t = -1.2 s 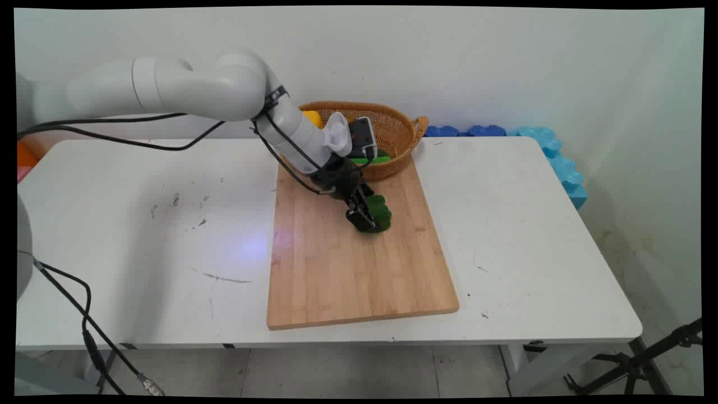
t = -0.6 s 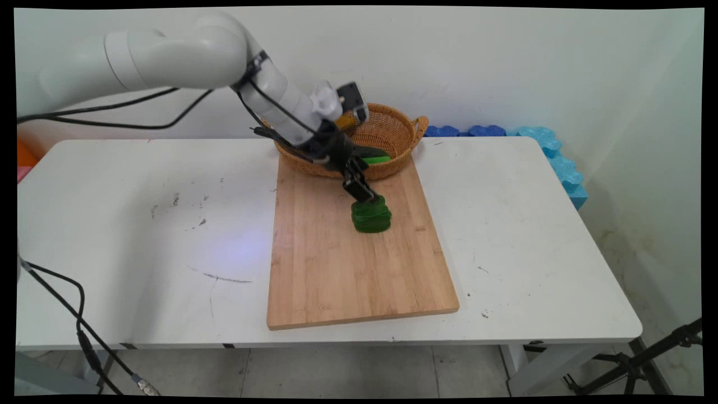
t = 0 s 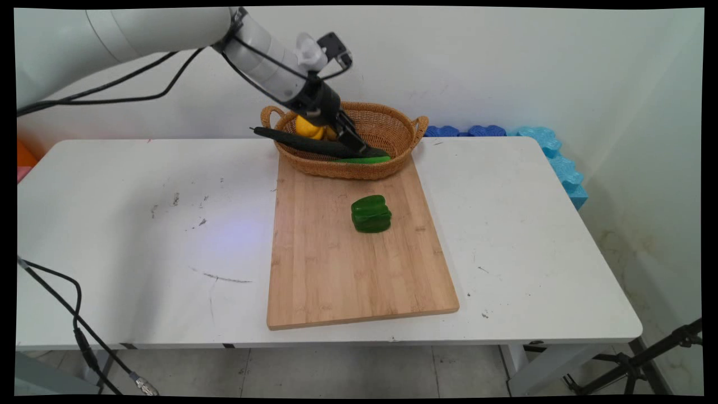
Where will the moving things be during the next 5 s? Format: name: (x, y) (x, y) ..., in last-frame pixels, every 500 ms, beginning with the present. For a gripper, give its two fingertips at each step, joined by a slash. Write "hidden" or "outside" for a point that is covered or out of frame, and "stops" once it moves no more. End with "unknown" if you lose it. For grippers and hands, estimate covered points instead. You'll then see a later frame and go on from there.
brown potato: (340, 128) (340, 128) (340, 128) (340, 128) (340, 128) (341, 127) (345, 124) (347, 120) (340, 124) (324, 146) (313, 180)
black robot gripper: (363, 150)/(361, 134) (358, 128)/(356, 114) (351, 118)/(350, 107) (348, 122)/(347, 111) (348, 128)/(347, 116) (350, 131)/(349, 118) (354, 128)/(353, 117) (355, 125)/(354, 114) (346, 130)/(347, 118) (329, 152)/(332, 139) (318, 187)/(321, 173)

